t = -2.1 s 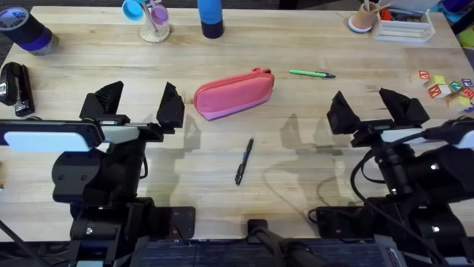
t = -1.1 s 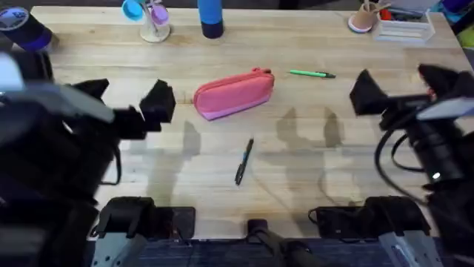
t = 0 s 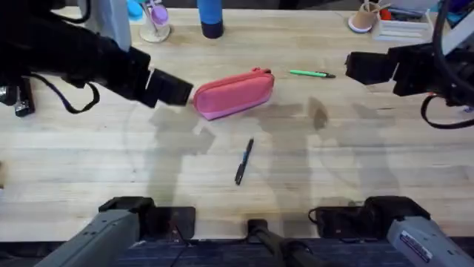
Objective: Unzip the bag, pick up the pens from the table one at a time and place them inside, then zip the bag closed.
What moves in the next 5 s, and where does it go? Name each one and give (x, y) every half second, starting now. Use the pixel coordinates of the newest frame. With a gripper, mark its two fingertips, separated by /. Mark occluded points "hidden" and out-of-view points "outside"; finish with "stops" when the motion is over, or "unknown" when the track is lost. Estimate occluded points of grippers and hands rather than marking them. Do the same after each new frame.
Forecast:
robot's left gripper: (145, 70)/(183, 88) (152, 67)/(186, 92) (163, 63)/(191, 88) (180, 73)/(203, 91) (205, 82)/(221, 102) (207, 88)/(214, 96) (210, 92)/(210, 92) stops
robot's right gripper: (352, 56)/(396, 50) (351, 56)/(394, 50) (351, 56)/(394, 50) (351, 56)/(394, 50) (351, 56)/(394, 50) (351, 56)/(394, 50) (345, 52)/(385, 48) (309, 43)/(342, 38) (278, 35)/(309, 29) (270, 40)/(299, 38) (251, 54)/(278, 51)

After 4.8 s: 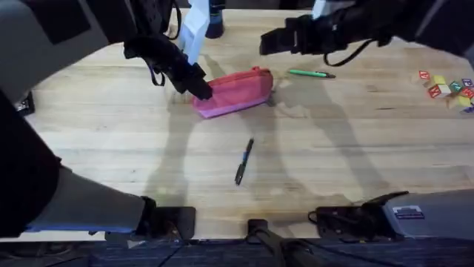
robot's right gripper: (263, 49)/(291, 48) (242, 65)/(268, 61) (246, 67)/(263, 65) (255, 66)/(255, 66) (255, 64)/(255, 64) (257, 53)/(257, 53) (244, 53)/(270, 51) (249, 18)/(282, 17) (248, 28)/(280, 26) (243, 51)/(272, 48) (244, 58)/(272, 55)

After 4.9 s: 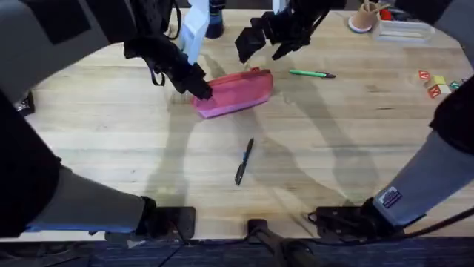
robot's left gripper: (210, 92)/(210, 92) (210, 92)/(210, 92) (210, 92)/(210, 92) (210, 92)/(210, 92) (210, 92)/(210, 92) (210, 92)/(210, 92) (210, 92)/(210, 92) (210, 92)/(210, 92) (208, 92)/(208, 92) (208, 92)/(208, 92) (200, 81)/(217, 101)
robot's right gripper: (244, 58)/(272, 55) (238, 67)/(265, 63) (239, 69)/(262, 65) (248, 72)/(257, 70) (253, 71)/(253, 71) (253, 70)/(253, 70) (241, 68)/(241, 68) (205, 74)/(205, 74) (201, 76)/(201, 76) (205, 71)/(231, 68) (231, 54)/(257, 55)

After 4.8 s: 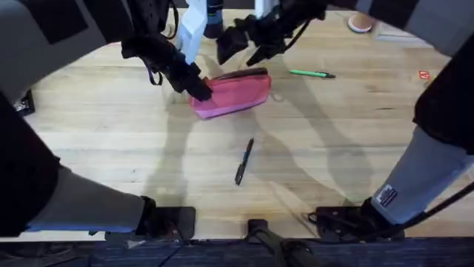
robot's left gripper: (206, 89)/(210, 94) (200, 80)/(217, 100) (171, 47)/(197, 77) (157, 58)/(189, 91) stops
robot's right gripper: (221, 60)/(246, 61) (237, 43)/(265, 39) (241, 36)/(270, 21) (233, 37)/(259, 16) (245, 21)/(245, 21) (234, 43)/(234, 43) (232, 56)/(232, 56) (232, 68)/(232, 68) (231, 72)/(231, 72) (229, 82)/(229, 82) (231, 93)/(227, 72)

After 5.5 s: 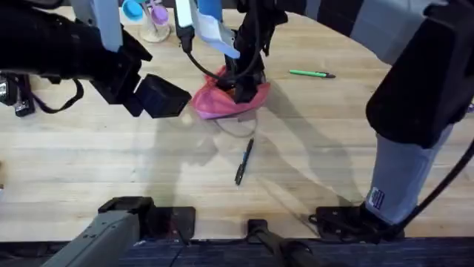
green pen: (312, 73) (312, 73) (312, 73) (312, 73) (312, 73) (312, 73) (312, 73) (312, 74) (312, 74) (310, 66) (296, 54)
robot's right gripper: (233, 98)/(227, 70) (251, 74)/(248, 40) (280, 60)/(282, 26) (301, 59)/(305, 25) (310, 64)/(315, 33) (309, 74)/(313, 49) (302, 82)/(304, 63) (303, 72)/(303, 70) (304, 72)/(304, 72) (304, 56)/(304, 56) (291, 45)/(291, 45)

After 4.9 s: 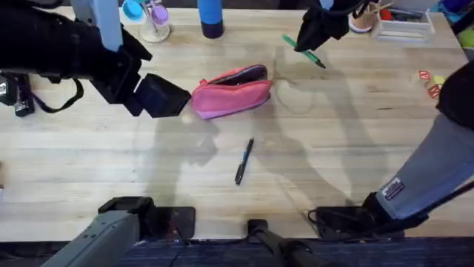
green pen: (304, 52) (264, 60) (253, 66) (246, 74) (240, 83) (236, 88) stops
robot's right gripper: (295, 46)/(295, 46) (257, 56)/(257, 56) (244, 63)/(244, 63) (235, 74)/(235, 74) (231, 86)/(231, 86) (228, 91)/(225, 85) (235, 102)/(219, 76) (244, 96)/(227, 67) (254, 86)/(235, 52) (256, 97)/(244, 65) (237, 86)/(258, 76)

